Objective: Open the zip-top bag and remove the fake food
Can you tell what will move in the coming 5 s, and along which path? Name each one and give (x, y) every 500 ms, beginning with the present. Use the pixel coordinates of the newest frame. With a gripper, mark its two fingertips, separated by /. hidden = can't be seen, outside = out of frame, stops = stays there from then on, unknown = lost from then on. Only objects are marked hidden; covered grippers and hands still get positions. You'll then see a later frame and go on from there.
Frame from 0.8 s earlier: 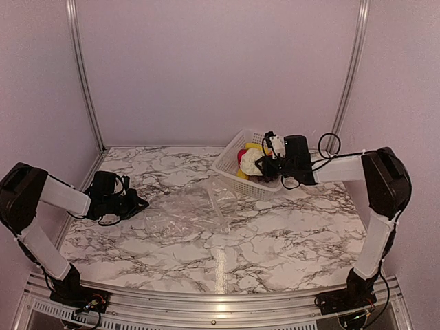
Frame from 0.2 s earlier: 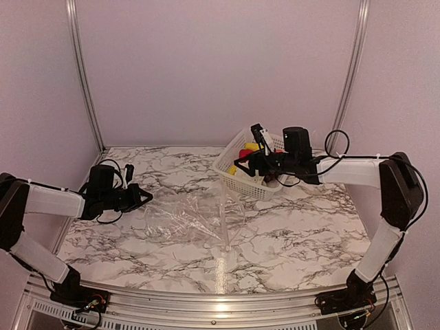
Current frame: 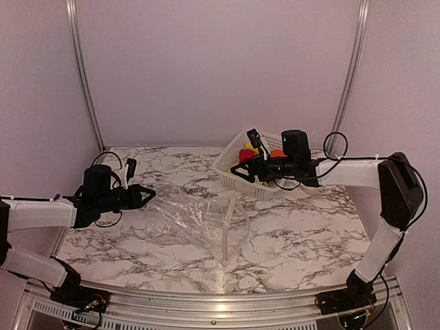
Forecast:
clear zip-top bag: (198, 220) (193, 219) (192, 218) (193, 212) (193, 212) (194, 213) (195, 207) (196, 199) (194, 198) (193, 198) (188, 195)
robot's left gripper: (154, 193)/(154, 193) (148, 193)/(148, 193) (149, 191)/(151, 192) (129, 173)/(142, 169) (141, 188)/(152, 181) (148, 188)/(150, 186) (138, 184)/(138, 184) (129, 183)/(137, 174) (128, 211)/(139, 202) (145, 233)/(155, 227) (161, 232)/(163, 231)
robot's right gripper: (232, 170)/(240, 165) (230, 200)/(235, 196) (224, 199)/(224, 199) (225, 188)/(225, 188) (221, 196)/(221, 196) (225, 198)/(225, 198) (236, 191)/(236, 191) (228, 171)/(238, 167) (238, 200)/(247, 195) (223, 215)/(231, 210) (224, 213)/(227, 212)

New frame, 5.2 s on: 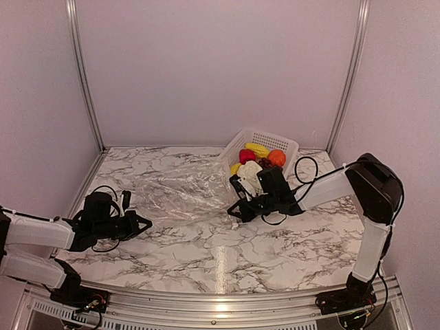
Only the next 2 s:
clear zip-top bag: (184, 193) (170, 193) (154, 177) (153, 171) (153, 171)
robot's left gripper: (150, 223)/(150, 223) (130, 218)/(130, 218) (121, 202)/(121, 202) (115, 184)/(126, 174) (111, 159)/(131, 150)
robot's right gripper: (229, 211)/(229, 211) (218, 206)/(224, 202) (233, 185)/(243, 180) (264, 176)/(278, 172) (289, 163)/(304, 161)

